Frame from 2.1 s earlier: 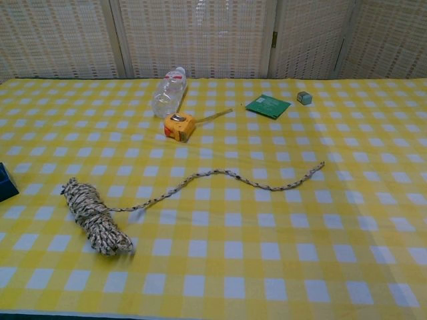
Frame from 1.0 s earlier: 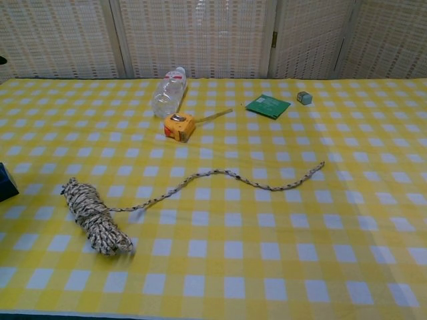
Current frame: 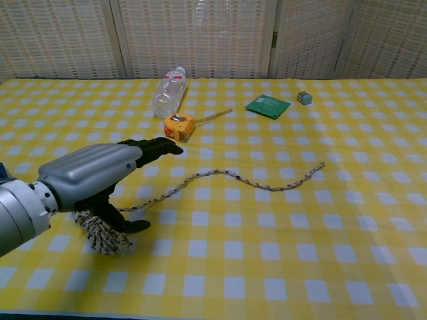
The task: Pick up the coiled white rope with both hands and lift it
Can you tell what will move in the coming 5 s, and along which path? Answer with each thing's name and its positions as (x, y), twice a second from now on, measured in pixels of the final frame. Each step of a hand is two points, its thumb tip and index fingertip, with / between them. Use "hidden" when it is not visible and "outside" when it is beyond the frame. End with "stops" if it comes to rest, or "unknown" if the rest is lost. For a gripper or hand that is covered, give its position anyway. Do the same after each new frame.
coiled white speckled rope: (100, 216) (82, 220) (69, 223) (69, 225) (69, 218) (69, 207) (68, 207) (68, 207) (72, 195) stops
left robot hand: (150, 225)/(183, 151) (108, 225)/(134, 158) (72, 234)/(95, 163) (67, 247)/(87, 174) (75, 238)/(93, 177) (85, 215)/(103, 165) (108, 201)/(132, 141) (72, 228)/(103, 162) (55, 216)/(83, 154) (54, 228)/(77, 178) (62, 222)/(78, 186)

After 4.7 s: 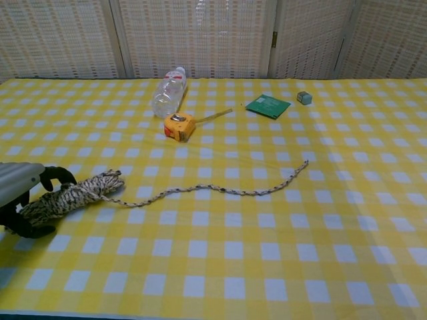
coiled white speckled rope: (72, 198) (74, 199) (74, 199) (83, 192) (85, 151) (88, 146) (86, 150) (85, 152) (83, 154) (83, 152) (94, 127)
left robot hand: (55, 229)/(76, 185) (67, 217)/(80, 187) (69, 208)/(79, 186) (79, 201)/(87, 179) (84, 160)/(90, 136) (87, 156)/(95, 129) (85, 159)/(93, 132) (84, 162)/(92, 136) (83, 165)/(90, 139) (83, 162)/(90, 137) (92, 137)/(98, 110)
right robot hand: outside outside outside outside outside (333, 167)/(317, 139) (304, 181)/(293, 163) (288, 188)/(281, 177) (285, 185)/(282, 181) (283, 182)/(280, 179) (284, 163)/(283, 159)

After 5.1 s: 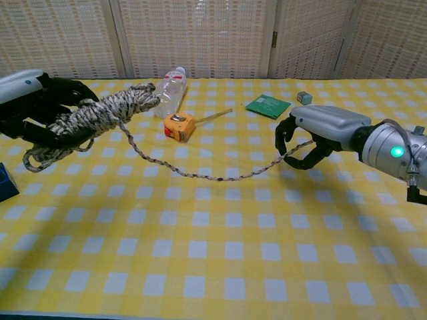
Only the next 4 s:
coiled white speckled rope: (97, 121) (155, 99) (201, 124) (217, 131) (198, 108) (178, 61) (157, 25) (142, 16) (139, 20)
left robot hand: (94, 131)/(99, 103) (148, 112)/(157, 77) (197, 135)/(207, 105) (218, 141)/(218, 114) (200, 115)/(191, 95) (179, 65)/(170, 56) (161, 21)/(159, 26) (153, 3)/(160, 21) (151, 7)/(159, 25)
right robot hand: (284, 158)/(284, 155) (264, 120)/(260, 117) (222, 54)/(222, 47) (215, 13)/(213, 5) (233, 11)/(226, 11) (245, 64)/(237, 64) (255, 106)/(248, 108) (262, 121)/(250, 109) (266, 119)/(246, 85)

